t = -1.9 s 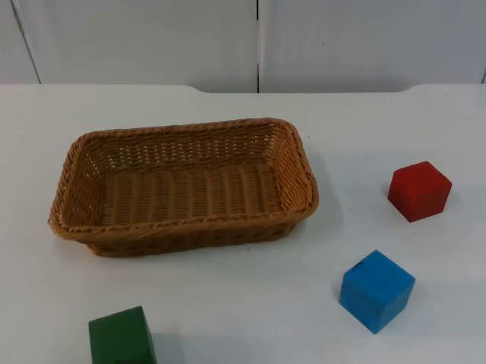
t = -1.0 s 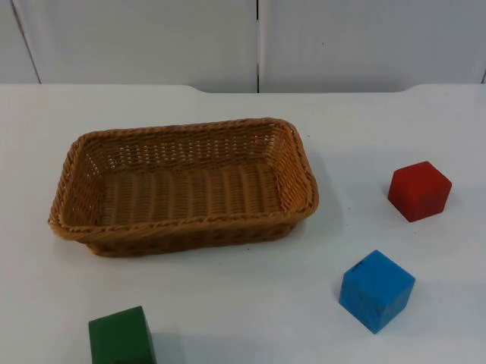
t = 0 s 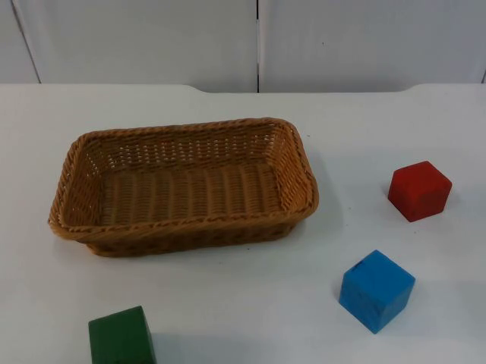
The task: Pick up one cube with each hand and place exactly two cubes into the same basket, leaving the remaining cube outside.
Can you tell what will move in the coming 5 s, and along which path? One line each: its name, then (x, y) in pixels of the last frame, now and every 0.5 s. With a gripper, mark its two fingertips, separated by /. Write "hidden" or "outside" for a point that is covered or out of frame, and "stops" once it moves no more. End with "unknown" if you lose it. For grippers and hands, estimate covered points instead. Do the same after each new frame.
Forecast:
robot's left gripper: outside outside outside outside/(8, 283) outside/(64, 278) (33, 294)/(115, 305) (59, 303)/(141, 312) (65, 314)/(148, 311) (67, 327)/(152, 314) (65, 359)/(149, 345) outside/(149, 351)
robot's right gripper: outside outside outside outside outside (423, 267)/(483, 228) (379, 243)/(438, 207) (352, 251)/(408, 217) (343, 270)/(397, 237) (338, 264)/(392, 232) (341, 291)/(394, 258)

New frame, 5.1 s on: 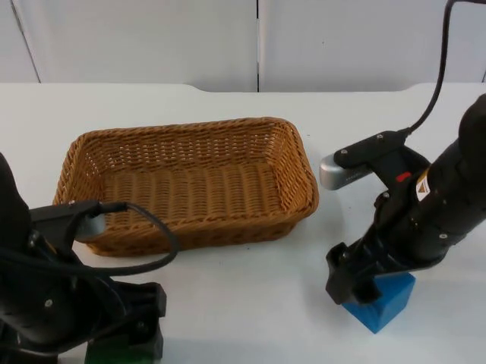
green cube: (121, 346) (100, 345) (90, 295) (77, 205) (72, 189) (73, 176) (99, 157) (119, 152) (132, 155) (145, 159) (148, 159)
blue cube: (377, 290) (392, 275) (406, 234) (425, 175) (428, 160) (421, 148) (380, 132) (341, 137) (308, 157) (276, 177) (271, 184)
robot's left gripper: outside/(149, 350) outside (89, 299)/(135, 292) (67, 192)/(114, 187) (64, 195)/(111, 191) (64, 183)/(111, 178) (74, 156)/(120, 153) (101, 142)/(142, 141) (123, 139)/(159, 140) (138, 160)/(171, 163) (138, 158)/(171, 161)
robot's right gripper: (341, 291)/(393, 258) (358, 286)/(387, 267) (370, 224)/(402, 206) (393, 156)/(428, 139) (392, 154)/(427, 136) (386, 142)/(421, 125) (350, 121)/(385, 107) (302, 123)/(334, 110) (251, 135)/(279, 125) (245, 164)/(273, 153) (242, 178)/(269, 166)

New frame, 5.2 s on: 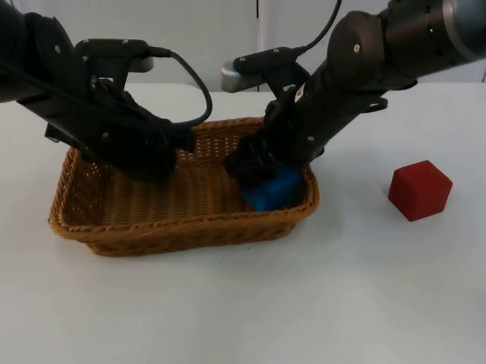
green cube: (148, 159) (176, 175) stops
robot's left gripper: (138, 159)/(171, 161) (131, 156)/(179, 159) (103, 31)/(162, 32) outside outside outside outside outside outside outside outside
robot's right gripper: (242, 178)/(269, 166) (238, 165)/(271, 151) (252, 63)/(289, 47) outside outside (354, 13)/outside (402, 12)/outside (458, 10)/outside outside outside outside

